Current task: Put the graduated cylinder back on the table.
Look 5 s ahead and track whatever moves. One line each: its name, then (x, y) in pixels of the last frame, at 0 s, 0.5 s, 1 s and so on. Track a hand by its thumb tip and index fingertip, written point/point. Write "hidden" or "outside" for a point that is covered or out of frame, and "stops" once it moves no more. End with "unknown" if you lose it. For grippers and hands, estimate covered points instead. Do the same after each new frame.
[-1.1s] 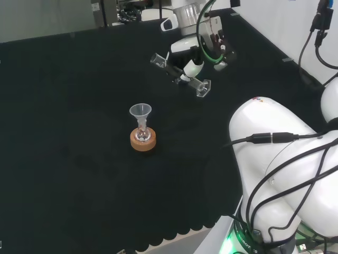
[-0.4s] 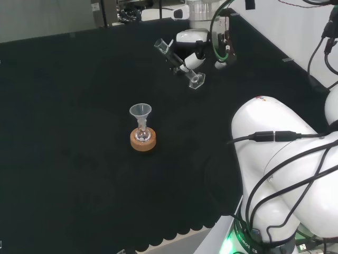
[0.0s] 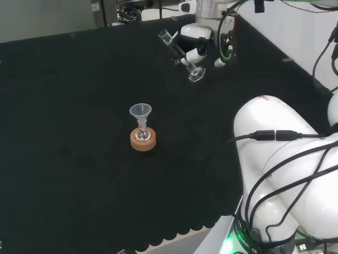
clear graduated cylinder: (181, 55) (181, 50) (178, 49) (177, 53) (177, 57) (176, 61) (174, 67) (174, 68) (173, 70) (174, 71) (175, 72)
five-fingered robot hand: (178, 62)/(171, 49) (176, 57)/(172, 44) (174, 55)/(171, 43) (172, 57)/(171, 46) (172, 61)/(172, 51) (170, 66)/(170, 56) (170, 70)/(169, 62) (170, 71)/(168, 63) (169, 74)/(168, 66) (170, 76)/(168, 67) (171, 77)/(168, 68)

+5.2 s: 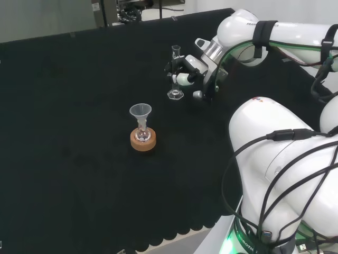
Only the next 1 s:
five-fingered robot hand: (172, 78)/(167, 68) (172, 74)/(169, 60) (173, 69)/(171, 52)

